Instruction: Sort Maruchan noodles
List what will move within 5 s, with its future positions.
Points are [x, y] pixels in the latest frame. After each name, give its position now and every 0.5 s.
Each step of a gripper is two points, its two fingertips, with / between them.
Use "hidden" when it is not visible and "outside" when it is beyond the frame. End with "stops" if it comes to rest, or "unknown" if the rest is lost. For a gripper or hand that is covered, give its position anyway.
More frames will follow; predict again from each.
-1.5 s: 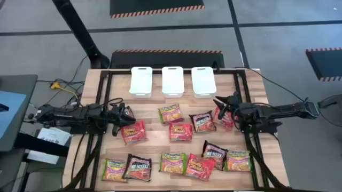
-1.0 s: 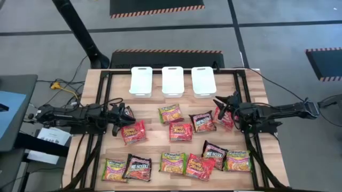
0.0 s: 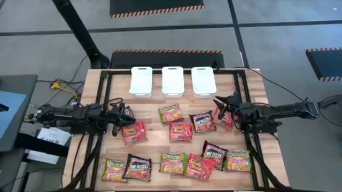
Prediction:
robot's left gripper: [136, 121]/[135, 123] [136, 121]/[135, 123] [136, 121]/[135, 123] [136, 121]/[135, 123] [136, 120]/[136, 121] [136, 115]/[136, 116] [136, 113]/[136, 114] stops
robot's right gripper: [213, 99]/[216, 96] [213, 99]/[216, 96] [213, 99]/[216, 96] [213, 99]/[216, 96] [213, 99]/[216, 96] [213, 99]/[216, 96] [213, 97]/[216, 94] [215, 93]/[217, 91] [235, 85]/[233, 82] [244, 84]/[241, 81] [236, 86]/[234, 81]

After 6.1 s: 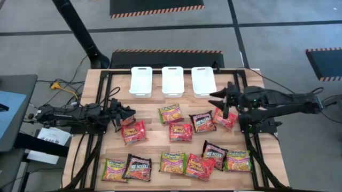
black Fire Noodle packet: [203, 122] [203, 122] [203, 122] [202, 122] [201, 122] [200, 121] [201, 121] [201, 116] [200, 107] [200, 92] [201, 76]
robot's right gripper: [208, 101]/[209, 94] [201, 110]/[202, 102] [194, 118]/[195, 110] [200, 122]/[201, 113] [203, 123]/[204, 115] [203, 123]/[203, 120] [202, 120]/[202, 120] [202, 116]/[202, 116] [202, 107]/[202, 107] [203, 89]/[203, 89] [205, 71]/[205, 71]

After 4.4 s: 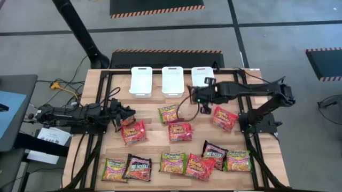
black Fire Noodle packet: [199, 95] [201, 79] [202, 64] [203, 65] [203, 70] [203, 71] [203, 74] stops
robot's left gripper: [136, 112]/[136, 113] [136, 110]/[136, 111] [133, 103]/[134, 104] [133, 101]/[133, 102] [132, 101]/[133, 101] [132, 101]/[133, 102] [132, 101]/[133, 102] [132, 101]/[133, 102] [131, 99]/[133, 101] [129, 94]/[130, 97] [121, 91]/[122, 96]
robot's right gripper: [202, 93]/[202, 93] [206, 75]/[206, 74] [204, 61]/[204, 60] [203, 63]/[204, 62] [203, 68]/[203, 68] [202, 68]/[202, 67] [204, 69]/[205, 67] [203, 66]/[204, 64] [200, 70]/[201, 68] [194, 76]/[195, 74] [191, 78]/[193, 76]

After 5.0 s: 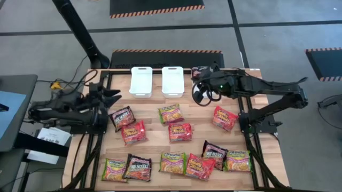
red Saucy Noods packet: [134, 133] [134, 133] [134, 133] [134, 133] [134, 133] [134, 133] [134, 133] [139, 127] [144, 121] [143, 94] [142, 71]
robot's left gripper: [121, 91]/[122, 96] [128, 112]/[129, 116] [131, 123]/[132, 128] [131, 129]/[132, 133] [131, 133]/[132, 139] [133, 132]/[136, 138] [134, 133]/[136, 137] [138, 136]/[138, 136] [145, 126]/[145, 126] [144, 98]/[144, 98] [140, 71]/[140, 71]
robot's right gripper: [191, 78]/[193, 76] [192, 78]/[193, 76] [195, 81]/[196, 79] [196, 83]/[197, 81] [196, 83]/[197, 81] [196, 84]/[197, 82] [196, 85]/[198, 83] [196, 85]/[197, 83] [196, 84]/[197, 82] [196, 84]/[197, 82] [197, 81]/[198, 80]

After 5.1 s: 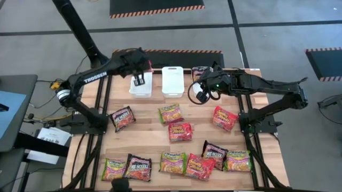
red Saucy Noods packet: [142, 67] [141, 68] [142, 71] [142, 72] [142, 74] stops
robot's left gripper: [140, 68]/[140, 68] [141, 69]/[141, 69] [141, 71]/[141, 71] [141, 72]/[141, 72] [142, 74]/[142, 76] [140, 69]/[141, 73] [143, 63]/[145, 66] [154, 83]/[155, 86] [152, 94]/[153, 97] [144, 104]/[145, 107] [139, 114]/[140, 118]
robot's right gripper: [197, 81]/[198, 80] [197, 81]/[198, 79] [197, 81]/[198, 79] [197, 81]/[198, 80] [197, 81]/[198, 79] [197, 81]/[198, 79] [195, 85]/[197, 83] [192, 98]/[194, 92] [193, 117]/[193, 109] [189, 132]/[187, 123] [177, 147]/[177, 138]

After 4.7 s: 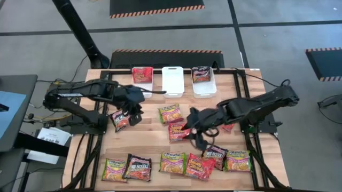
robot's left gripper: [142, 108]/[143, 112] [140, 116]/[141, 120] stops
robot's right gripper: [183, 139]/[182, 130] [175, 152]/[174, 143] [173, 158]/[173, 150] [176, 162]/[176, 154] [178, 160]/[179, 155] [178, 158]/[178, 158] [175, 158]/[176, 154] [176, 170]/[176, 161] [174, 168]/[173, 158] [174, 169]/[173, 159] [176, 171]/[175, 161]

